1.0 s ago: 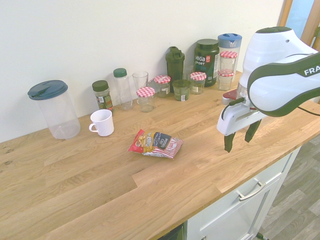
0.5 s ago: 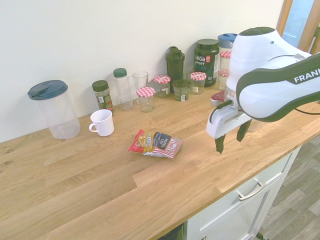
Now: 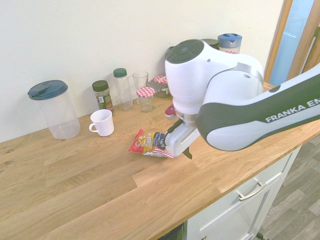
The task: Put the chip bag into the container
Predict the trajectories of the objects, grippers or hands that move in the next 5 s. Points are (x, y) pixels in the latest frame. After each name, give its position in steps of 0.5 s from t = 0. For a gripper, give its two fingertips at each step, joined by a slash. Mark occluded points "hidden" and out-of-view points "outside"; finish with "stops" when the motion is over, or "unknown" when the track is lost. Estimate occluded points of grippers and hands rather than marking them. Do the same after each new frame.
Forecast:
BBQ potato chip bag: (156, 145) (156, 145) (156, 145) (156, 145) (156, 145) (157, 144) (169, 125) (181, 107) (204, 91) (240, 85) (260, 86)
white robot gripper with dark fingers: (191, 158)/(209, 145) (178, 163)/(193, 149) (164, 165)/(177, 149) (162, 163)/(174, 147) (165, 160)/(176, 146) (170, 154)/(174, 149) (185, 128)/(189, 124) (199, 102)/(204, 99) (224, 83)/(229, 80) (260, 79)/(264, 76) (280, 80)/(284, 77)

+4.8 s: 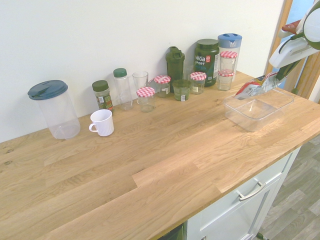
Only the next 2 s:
BBQ potato chip bag: (258, 86) (263, 87) (259, 95) (257, 100) (257, 102)
white robot gripper with dark fingers: (278, 80)/(282, 77) (282, 81)/(286, 78) (277, 88)/(281, 86) (273, 96)/(277, 93) (274, 95)/(282, 89)

